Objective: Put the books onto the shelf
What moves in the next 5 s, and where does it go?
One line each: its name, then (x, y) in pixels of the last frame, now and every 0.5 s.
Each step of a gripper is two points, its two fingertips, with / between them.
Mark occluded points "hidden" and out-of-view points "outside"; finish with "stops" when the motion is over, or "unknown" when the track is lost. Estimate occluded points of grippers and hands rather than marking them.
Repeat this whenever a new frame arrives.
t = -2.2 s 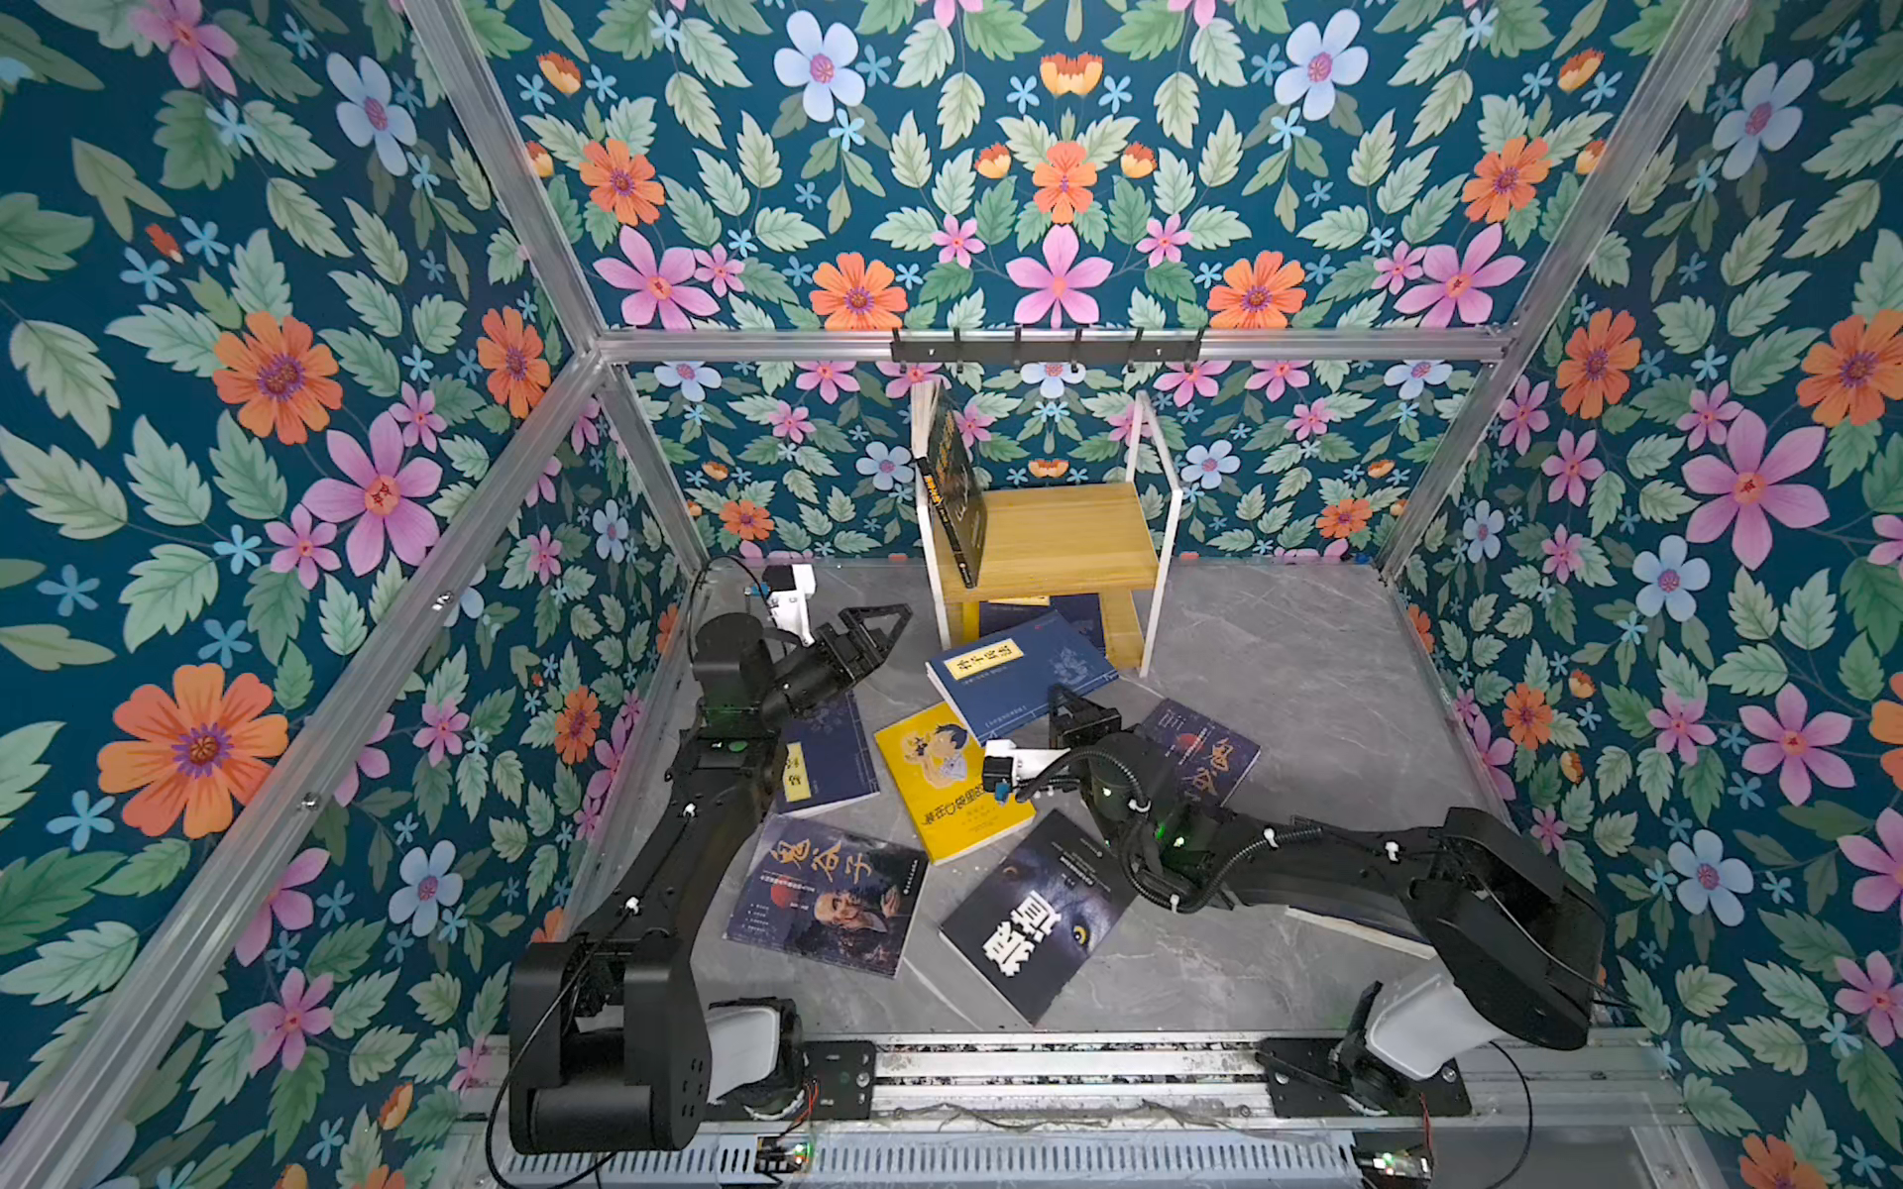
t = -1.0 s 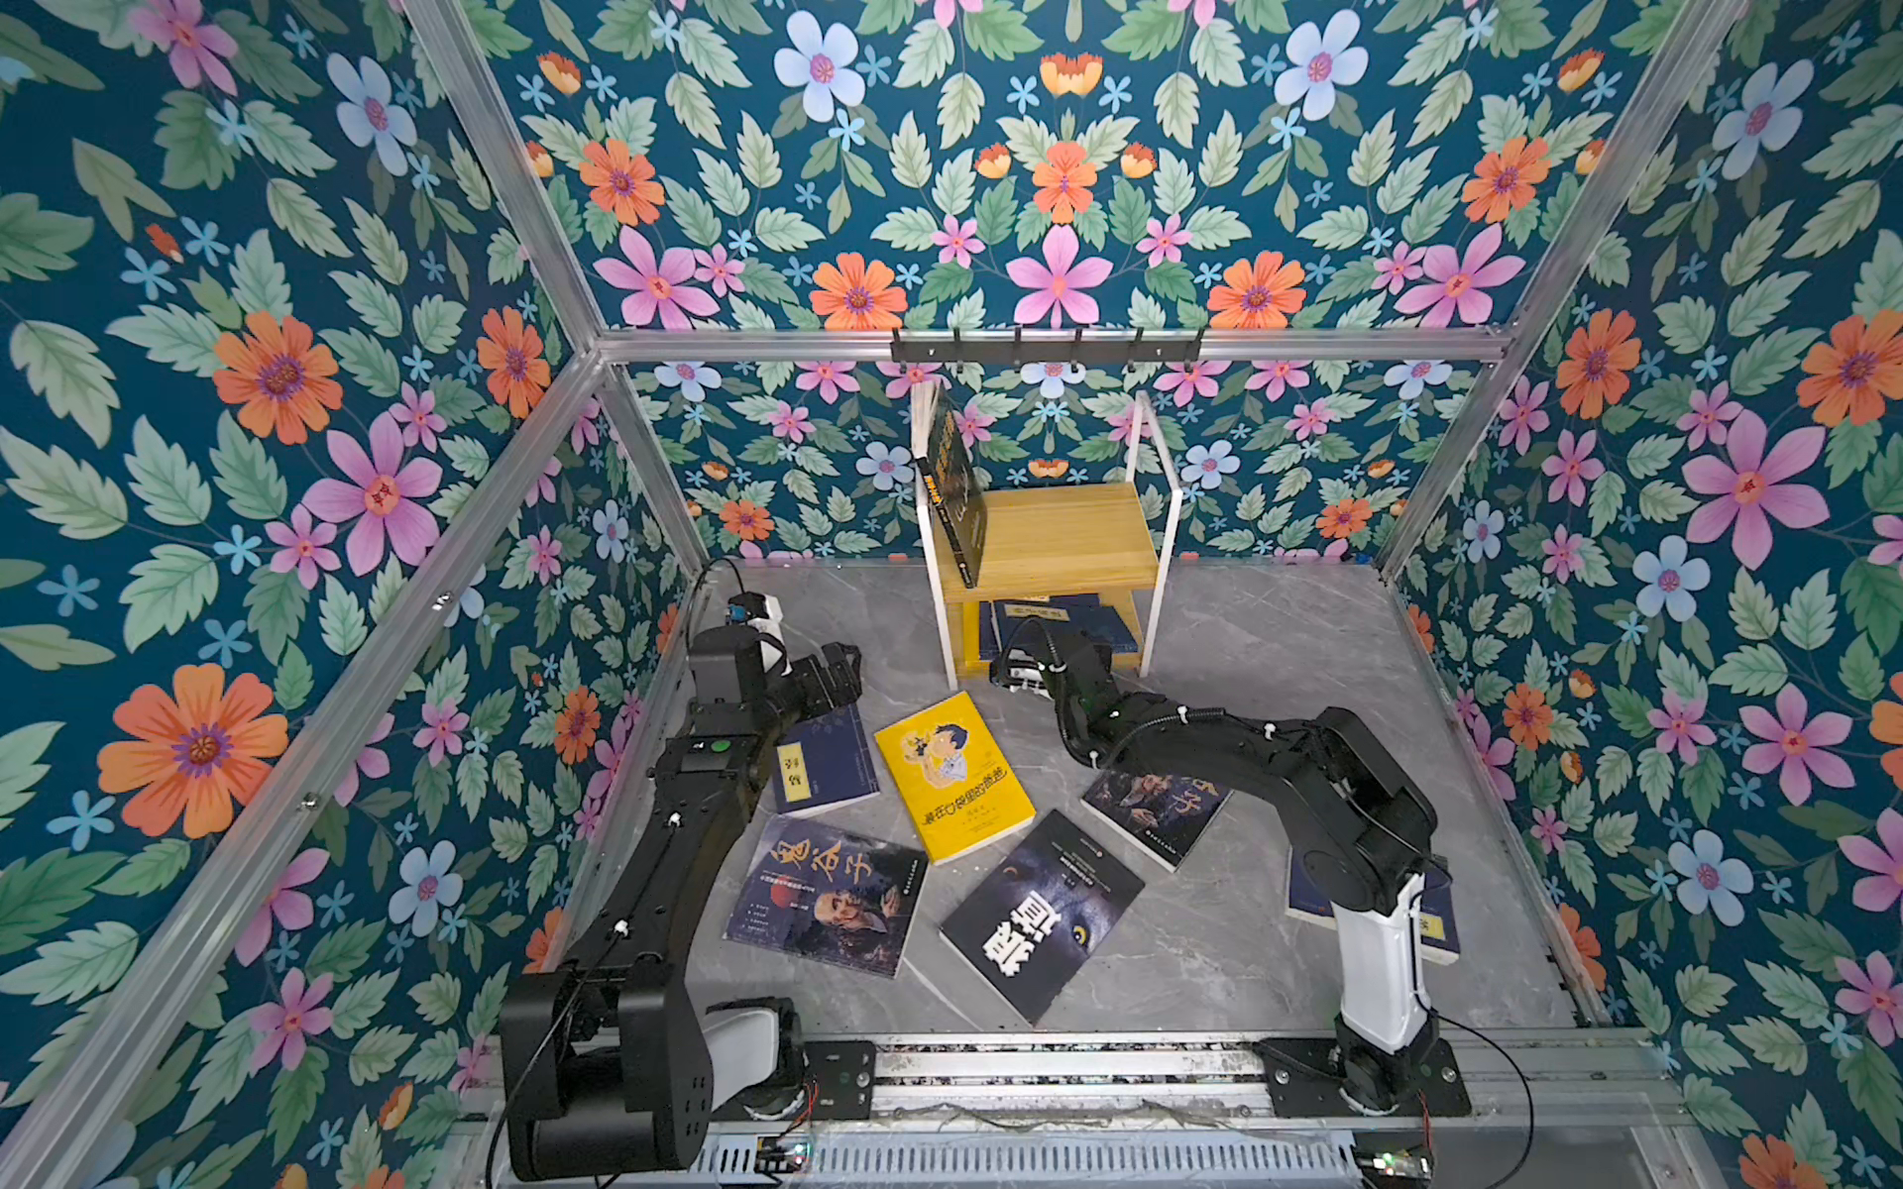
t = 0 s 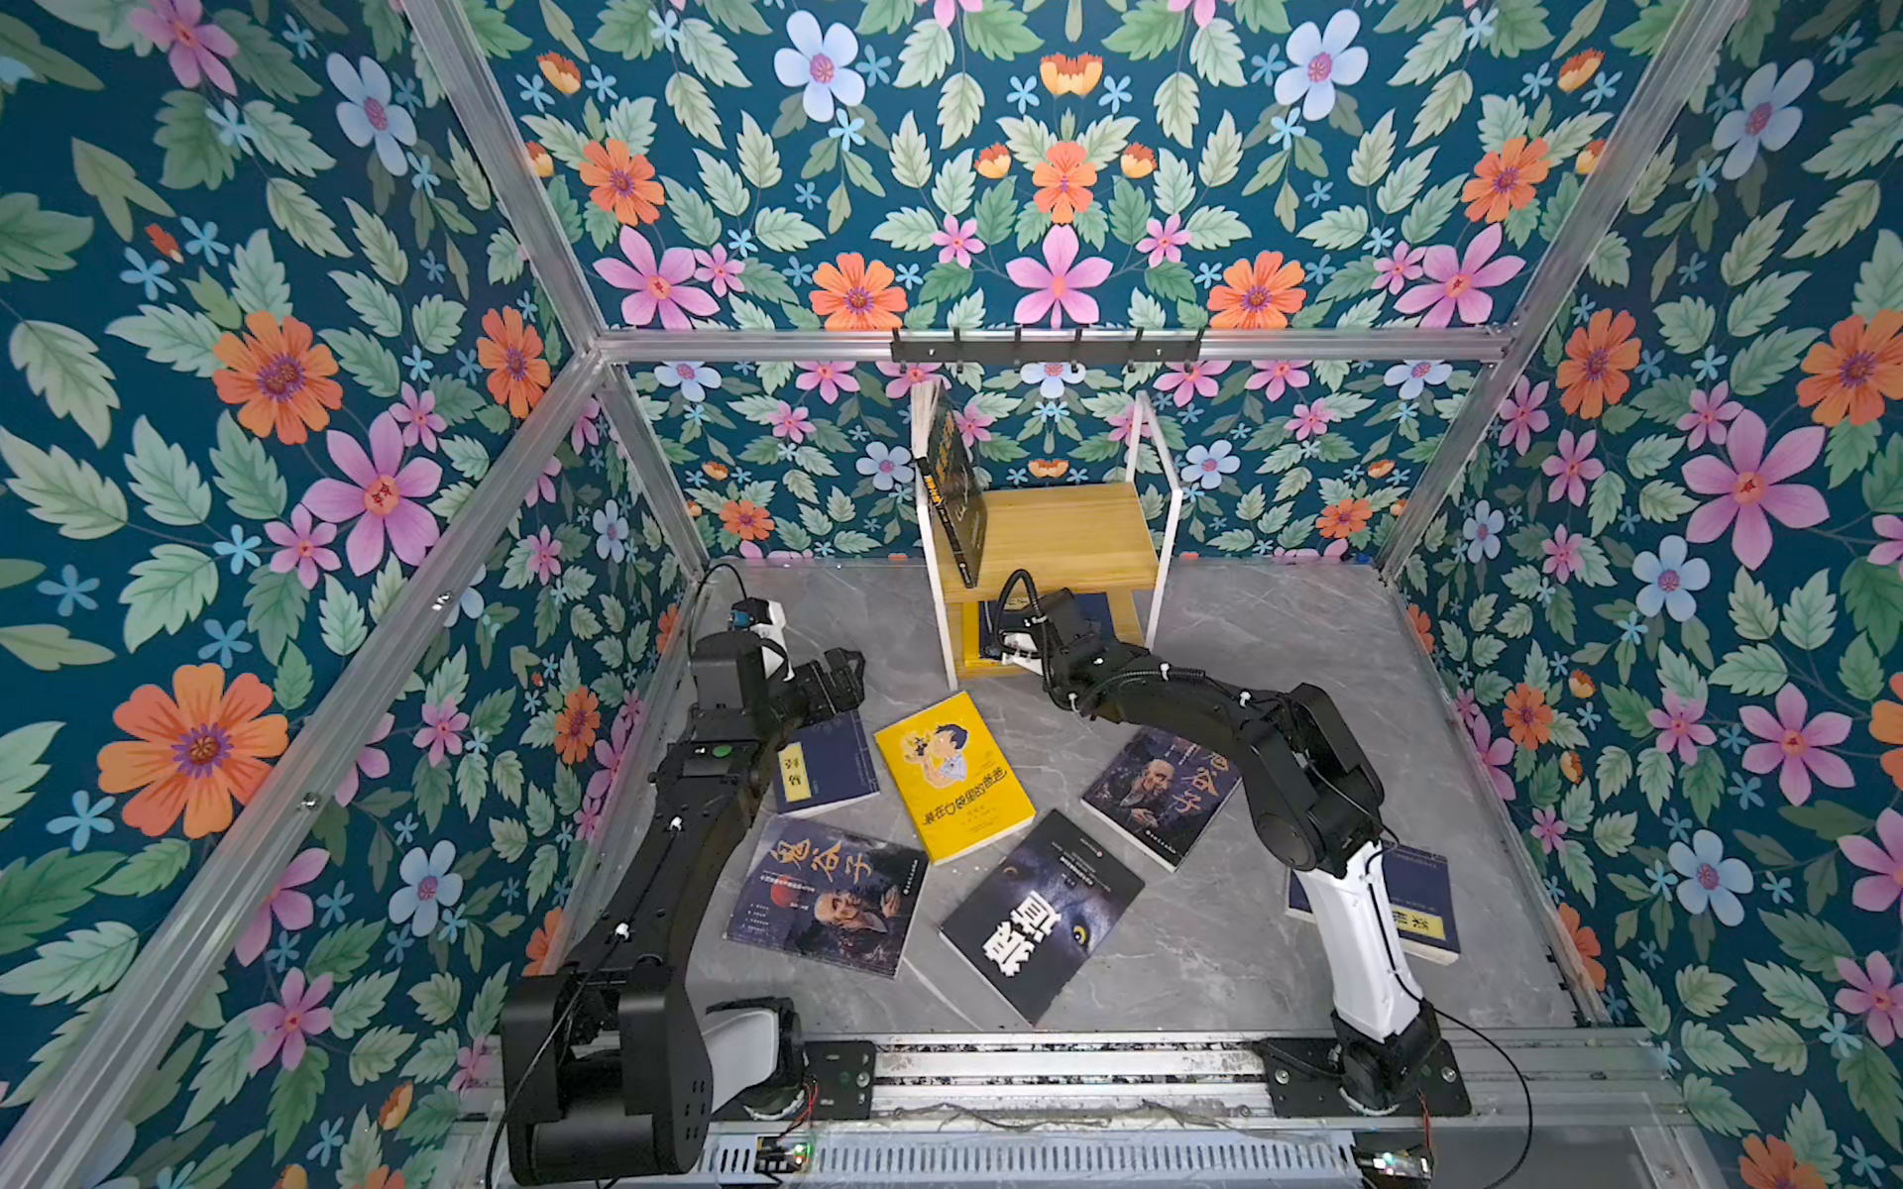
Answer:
right gripper: (1065, 627)/(1065, 642) (1061, 624)/(1061, 639) (1061, 623)/(1061, 639) (1062, 618)/(1061, 639) (1060, 614)/(1054, 637) (1042, 606)/(1037, 630) (1037, 604)/(1031, 627) (1032, 605)/(1026, 628) (1027, 606)/(1021, 629) stops

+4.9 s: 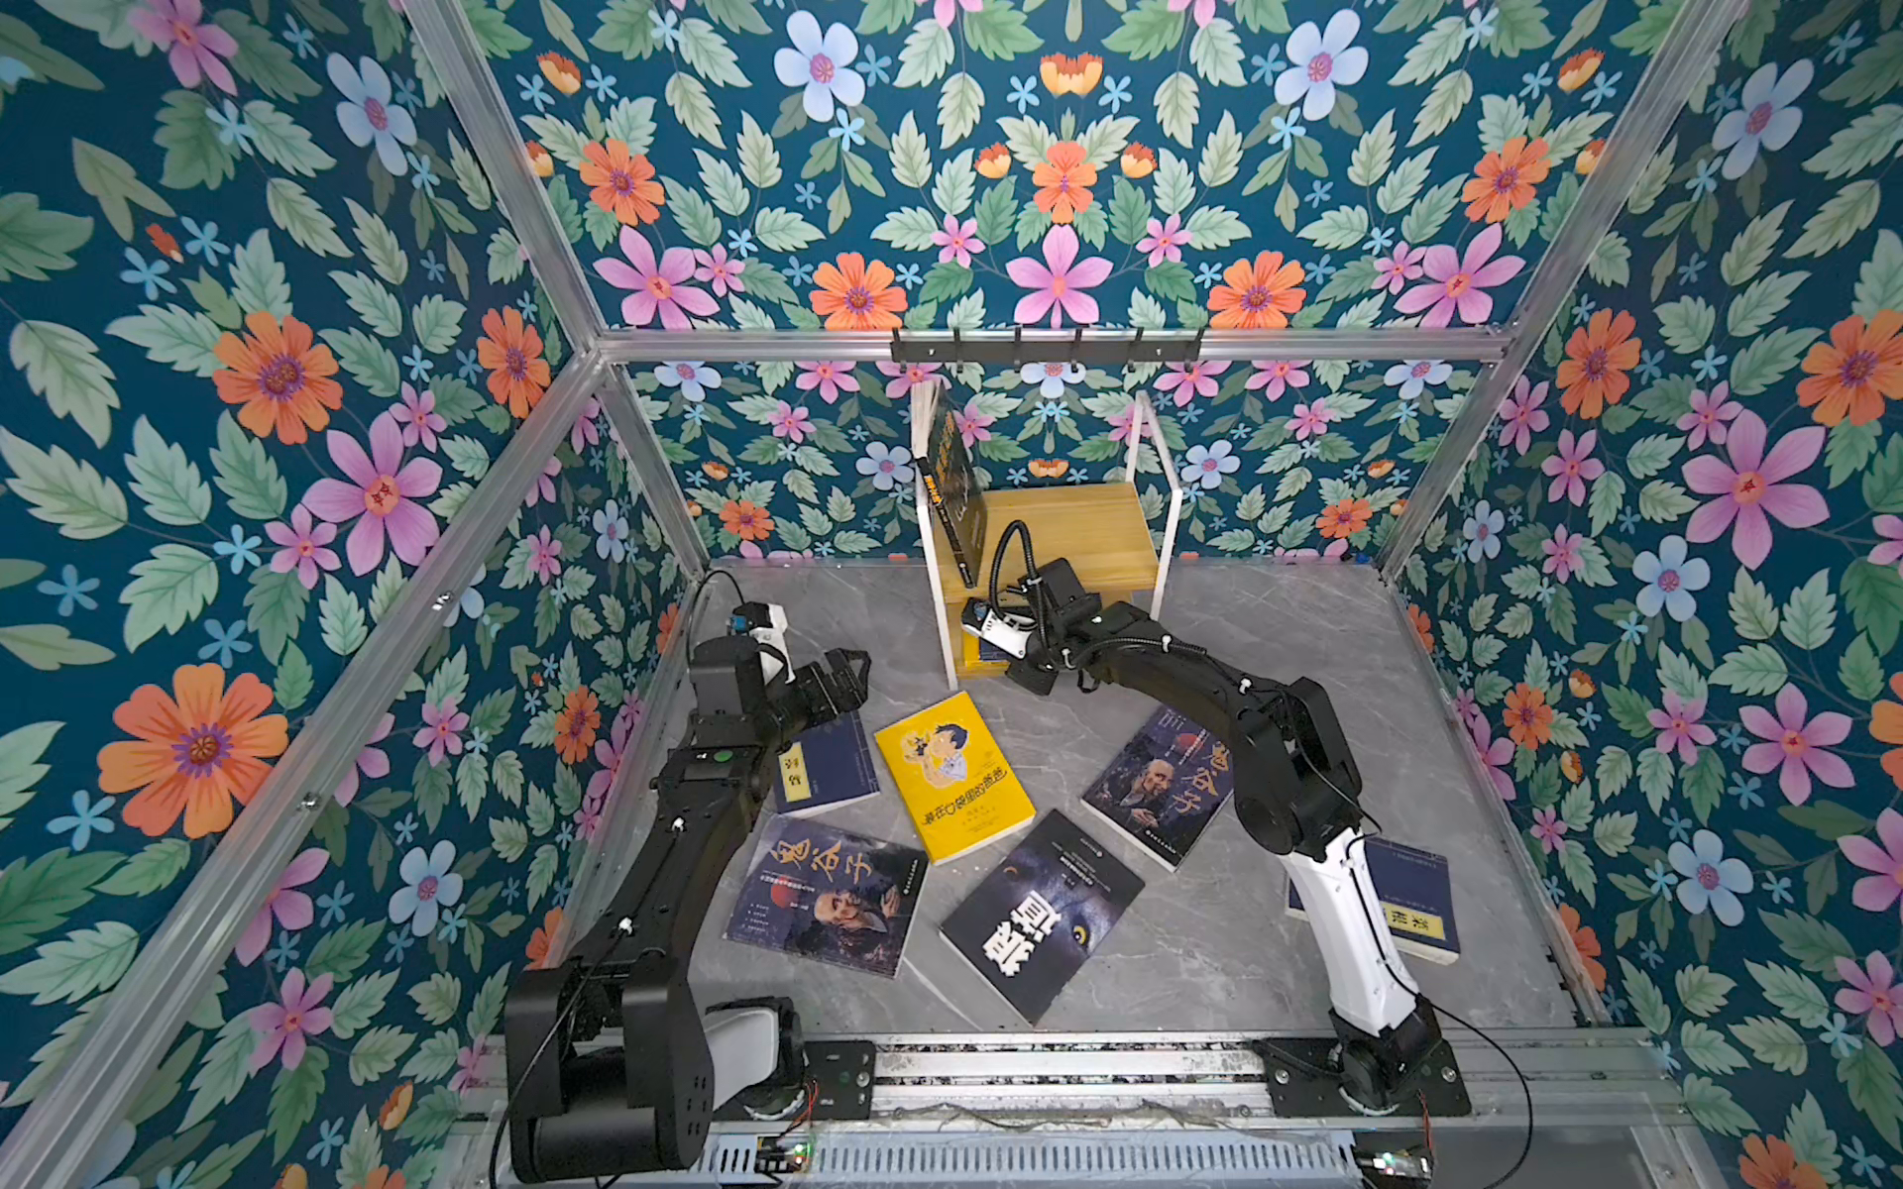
yellow cartoon book: (951, 776) (951, 776) (951, 776) (951, 776) (951, 776) (951, 776) (951, 776) (951, 776) (955, 769) (962, 757) (961, 734)
left gripper: (868, 654)/(868, 687) (868, 654)/(868, 687) (868, 654)/(868, 687) (868, 654)/(868, 687) (868, 657)/(868, 690) (873, 691)/(873, 719) (897, 726)/(892, 751) (920, 749)/(907, 775) (930, 752)/(916, 777) (941, 747)/(928, 769) (940, 725)/(931, 738)
right gripper: (1014, 606)/(1008, 630) (1011, 606)/(1005, 630) (1008, 606)/(1002, 630) (1008, 606)/(1002, 630) (1008, 606)/(1002, 630) (1023, 632)/(1011, 675) (1034, 683)/(1016, 725) (1029, 719)/(1008, 751) (1015, 728)/(995, 756) stops

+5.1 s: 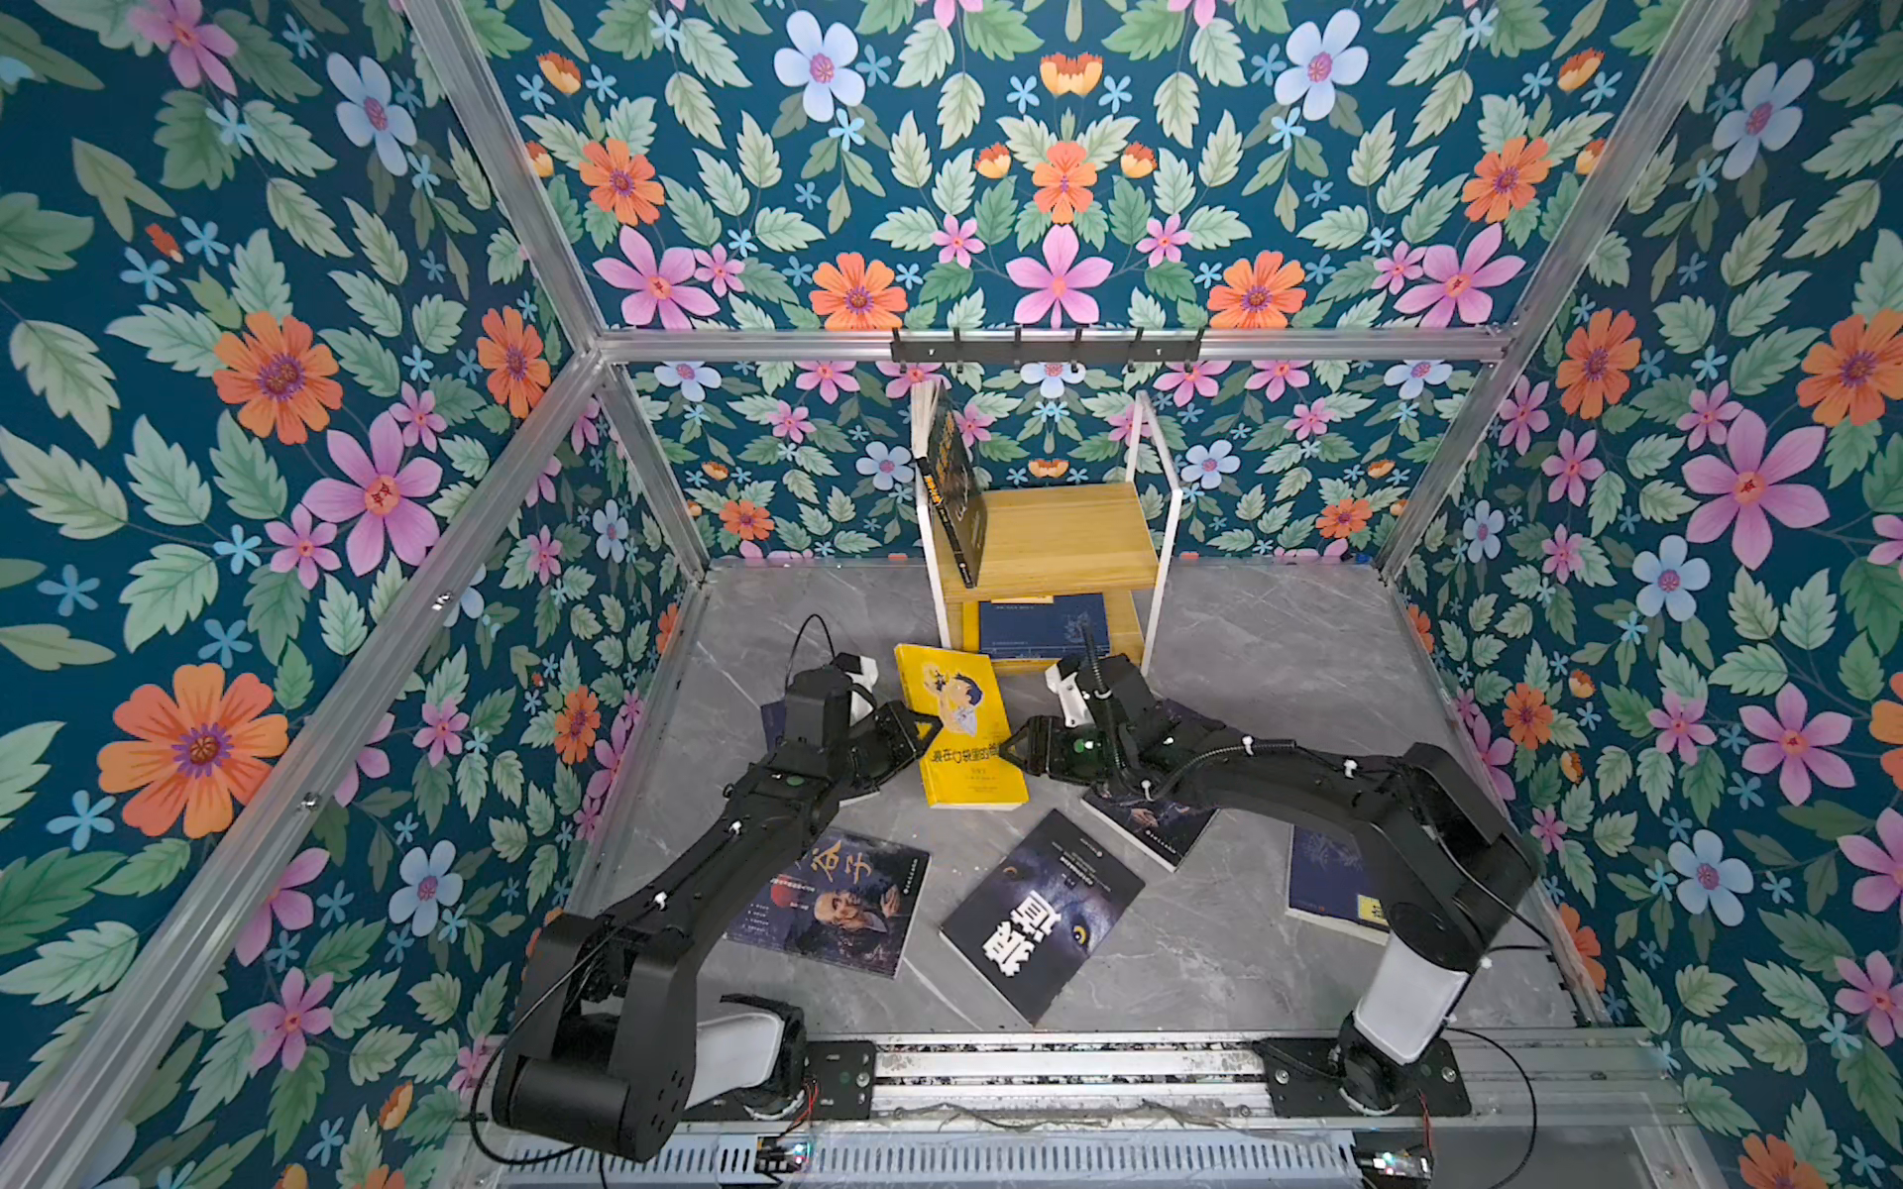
yellow cartoon book: (960, 728) (969, 681) (975, 675) (965, 665) (974, 679) (991, 708) (1024, 771) (1015, 777) (1005, 771) (1011, 773) (996, 749)
left gripper: (940, 719)/(931, 731) (943, 681)/(937, 690) (951, 678)/(946, 687) (939, 668)/(933, 677) (929, 658)/(920, 673) (923, 657)/(907, 668) (927, 686)/(891, 650) (944, 706)/(918, 669) (953, 720)/(933, 689) (957, 737)/(931, 696) (951, 716)/(943, 710)
right gripper: (1014, 728)/(996, 752) (1038, 693)/(1053, 690) (1014, 678)/(1023, 681) (999, 660)/(1008, 666) (1006, 670)/(1015, 673) (1023, 696)/(1032, 695) (1052, 756)/(1063, 751) (1038, 751)/(1050, 745) stops

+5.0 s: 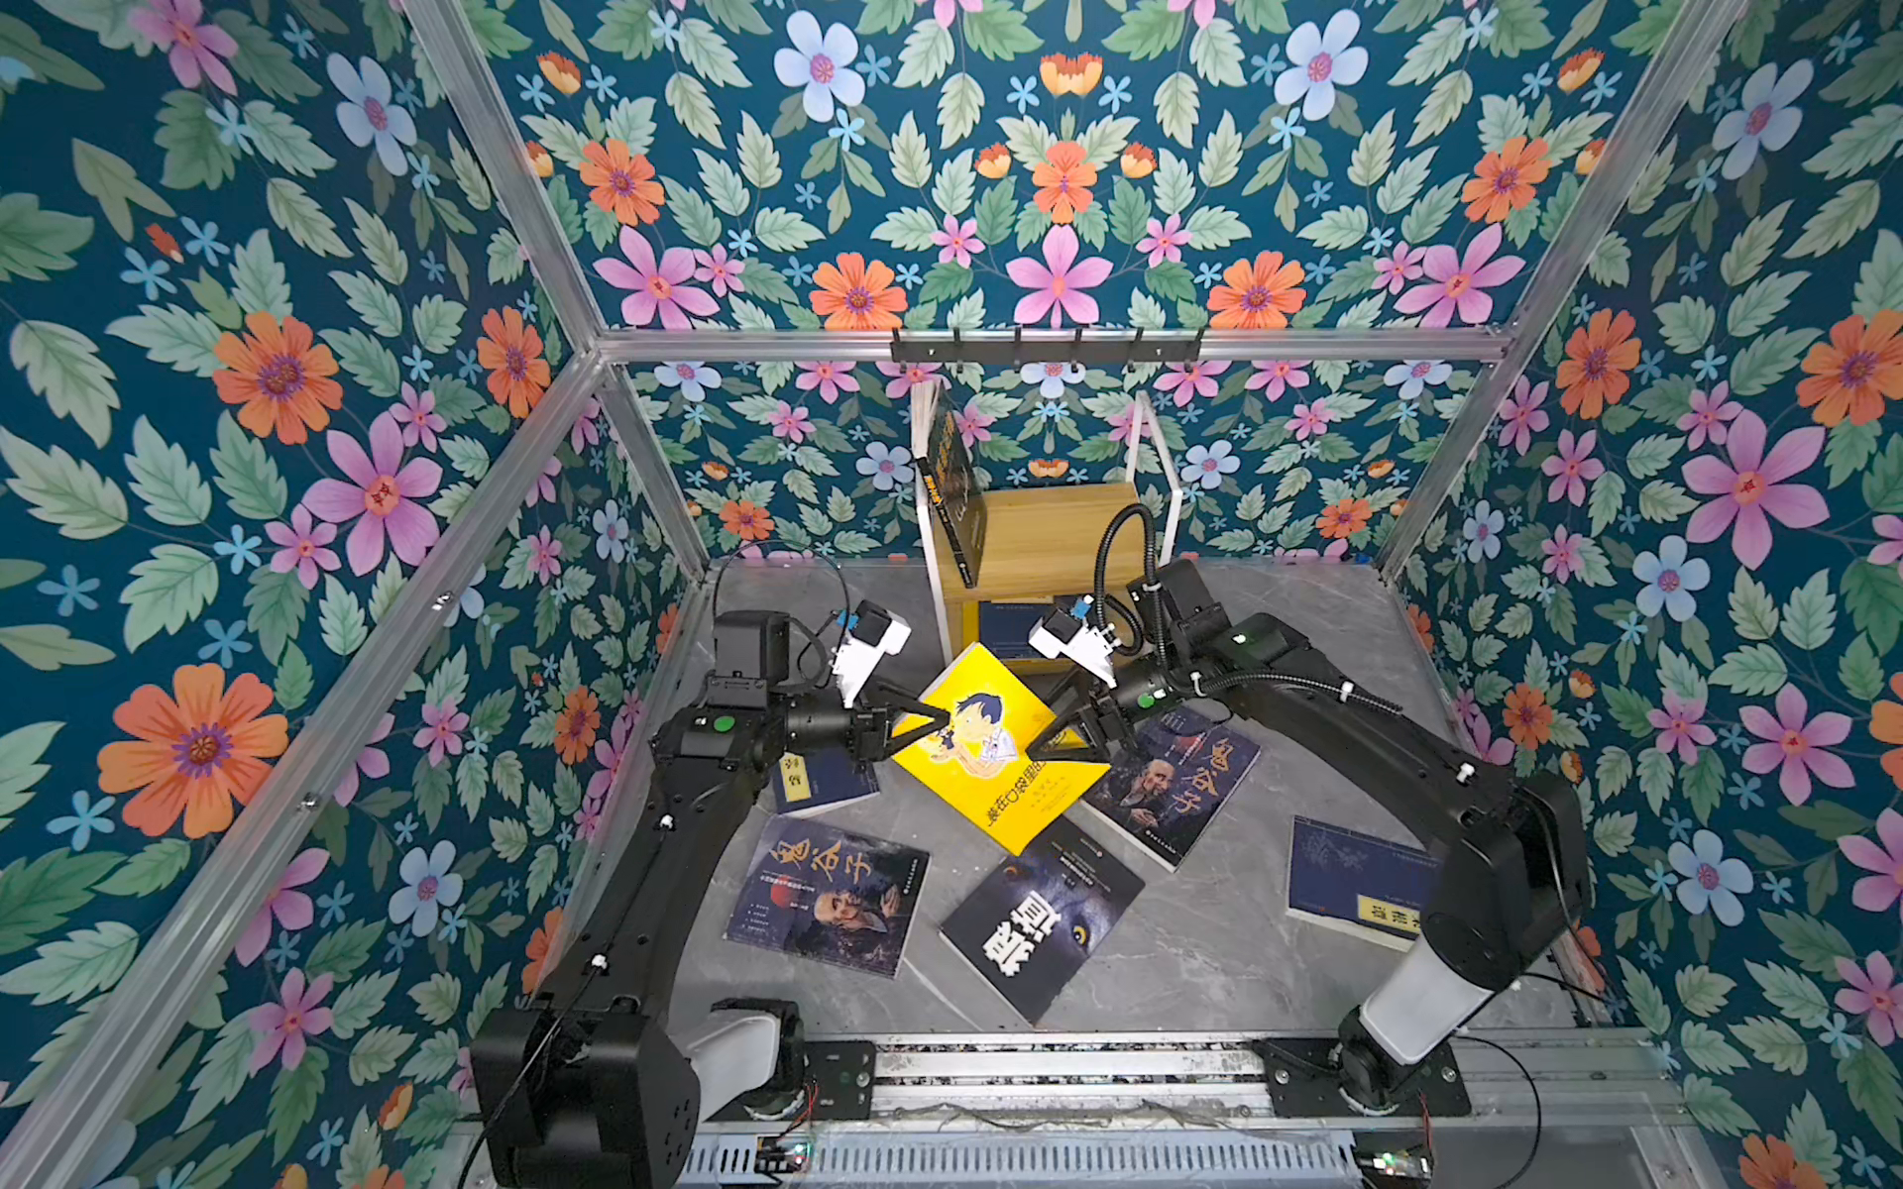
yellow cartoon book: (996, 749) (966, 707) (965, 689) (966, 677) (971, 681) (985, 657) (1065, 553) (1084, 460) (1032, 448) (996, 465) (978, 473)
left gripper: (951, 716)/(943, 710) (925, 681)/(919, 684) (925, 672)/(919, 677) (925, 667)/(920, 673) (930, 660)/(921, 665) (928, 655)/(917, 651) (900, 693)/(910, 651) (901, 723)/(920, 666) stops
right gripper: (1026, 749)/(1038, 740) (987, 761)/(1032, 737) (987, 739)/(1030, 713) (980, 722)/(1017, 703) (978, 715)/(999, 715) (993, 699)/(1014, 696) (1065, 612)/(1086, 611) (1077, 525)/(1094, 525) (1021, 507)/(1039, 507) (991, 518)/(1008, 518) (978, 523)/(996, 520)

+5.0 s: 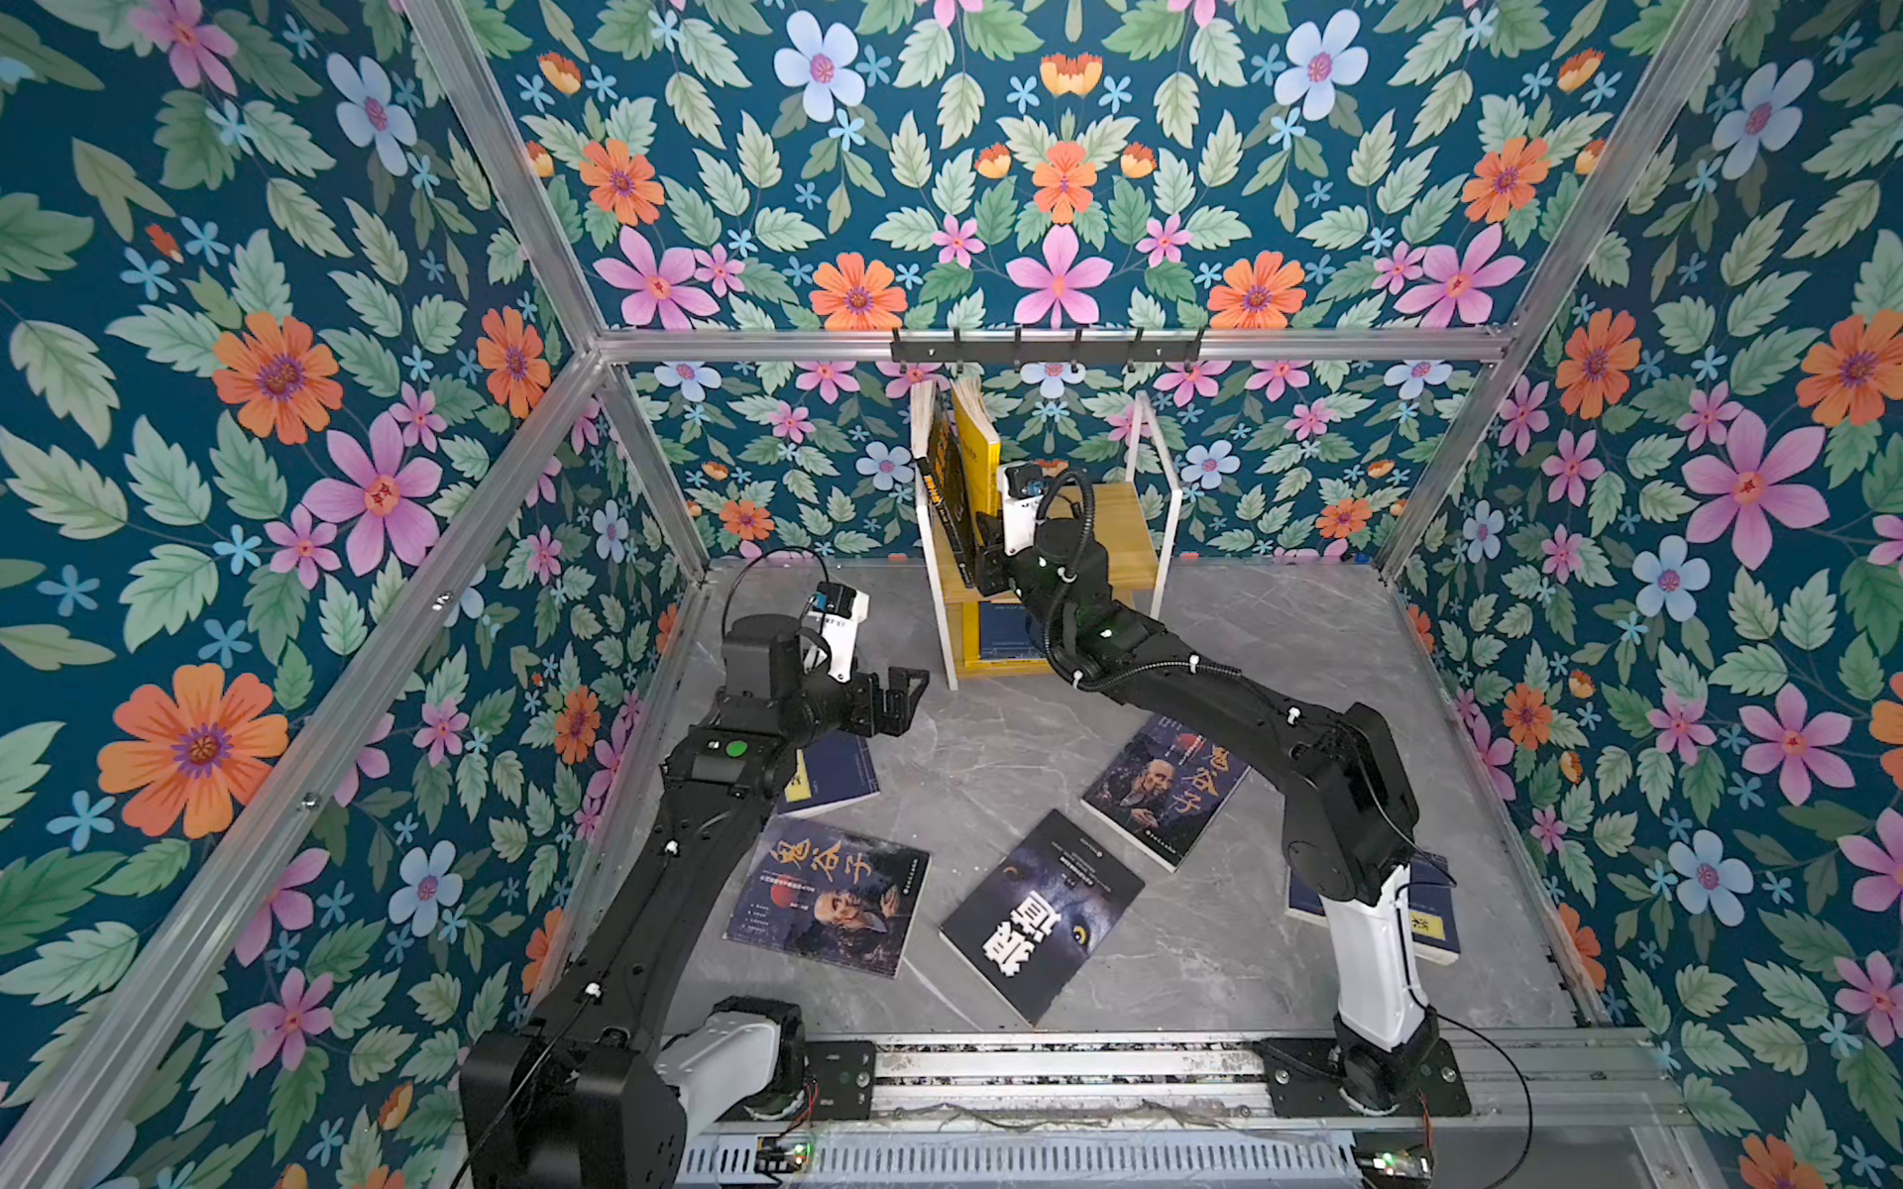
left gripper: (904, 731)/(928, 672) (907, 734)/(931, 675) (907, 734)/(931, 675) (907, 734)/(931, 675) (907, 734)/(931, 675) (928, 755)/(957, 699) (993, 761)/(1029, 716) (1077, 782)/(1105, 747) (1110, 789)/(1131, 759) stops
right gripper: (978, 523)/(996, 520) (967, 539)/(989, 533) (975, 557)/(1010, 540) (1020, 535)/(1041, 529) (990, 547)/(1011, 538) (1065, 603)/(1094, 594) (1183, 731)/(1216, 716) (1230, 805)/(1256, 764) (1222, 820)/(1244, 774) (1213, 808)/(1235, 767) (1213, 797)/(1235, 762)

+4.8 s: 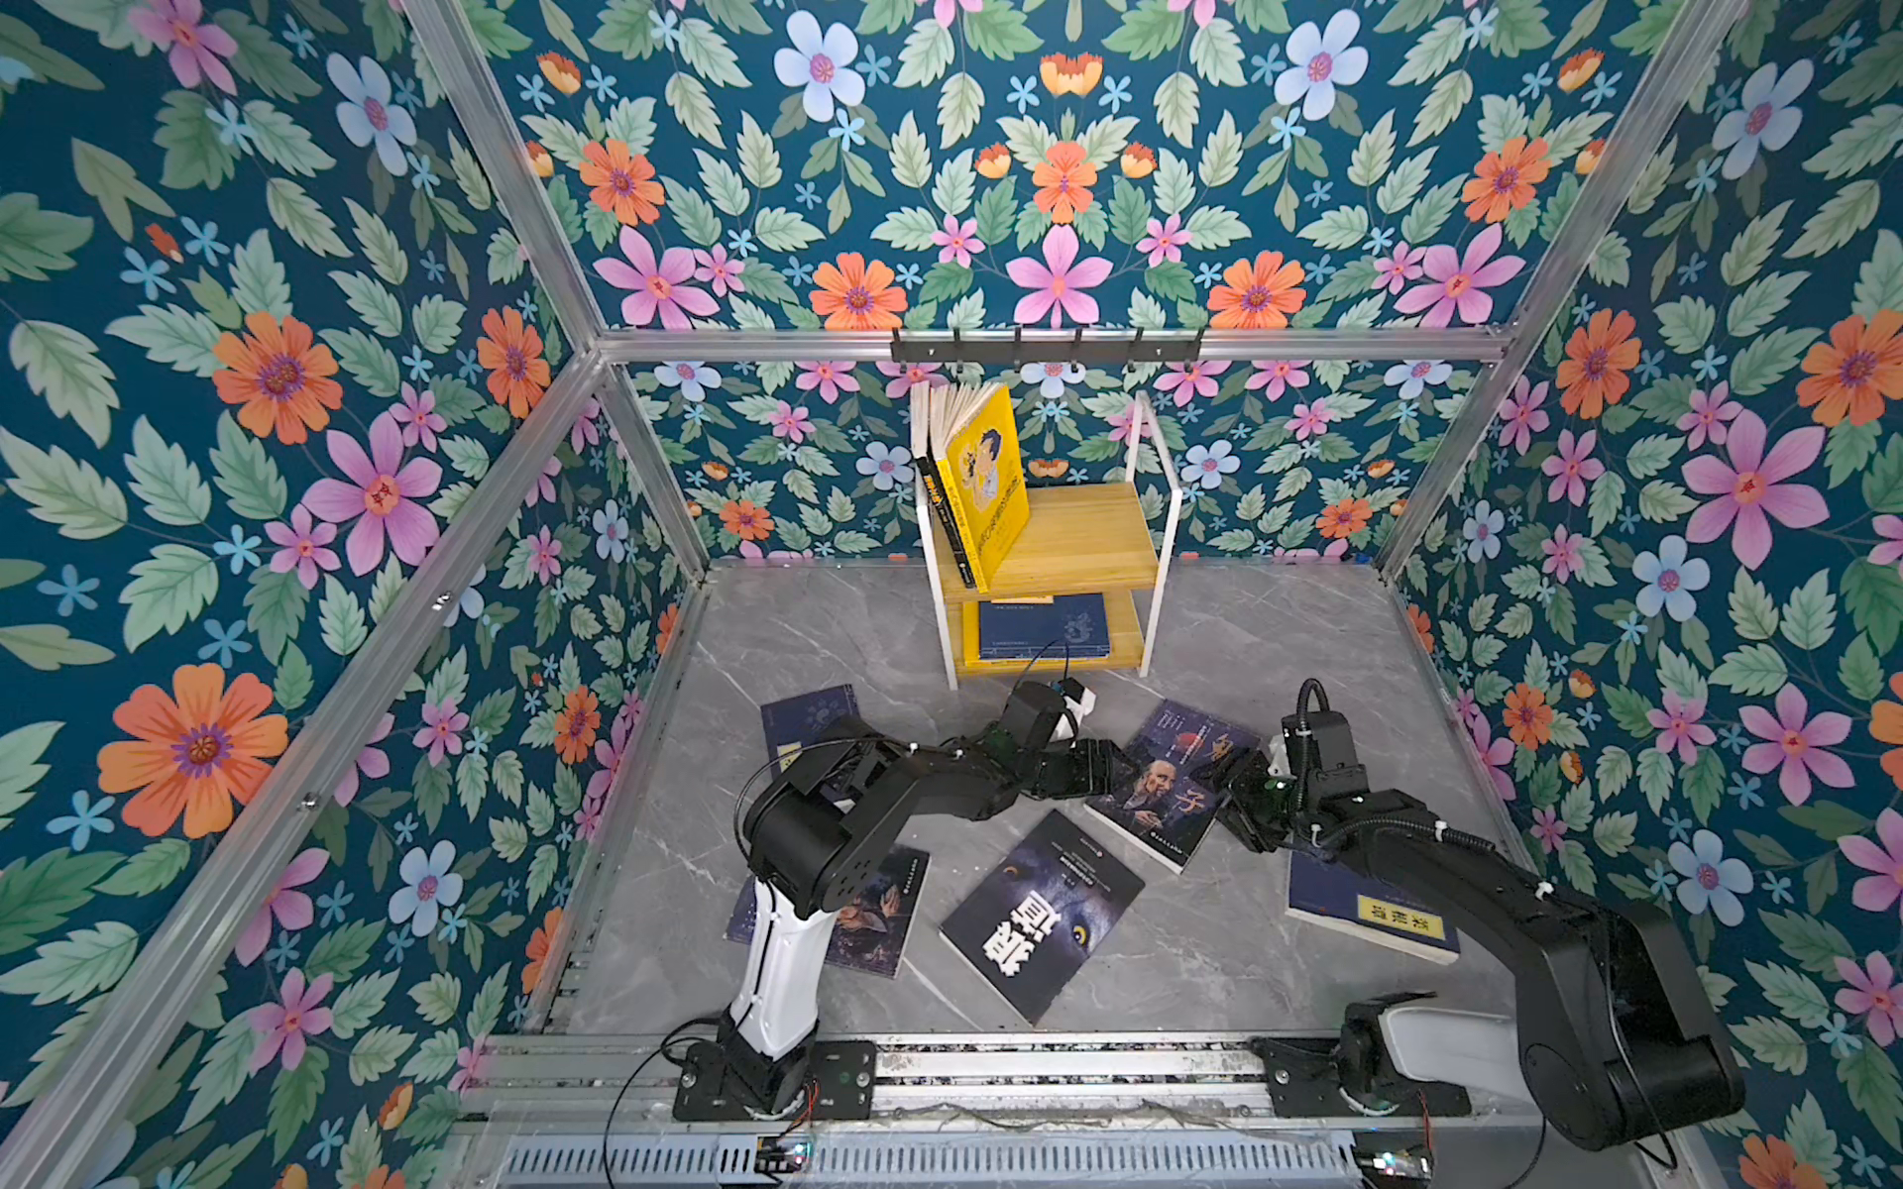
right gripper: (1207, 785)/(1231, 755) (1222, 814)/(1240, 773) (1206, 801)/(1230, 765) (1192, 789)/(1221, 757) (1187, 780)/(1217, 750) (1180, 765)/(1210, 739) (1158, 749)/(1193, 738) (1152, 740)/(1187, 744) (1162, 748)/(1193, 755) stops

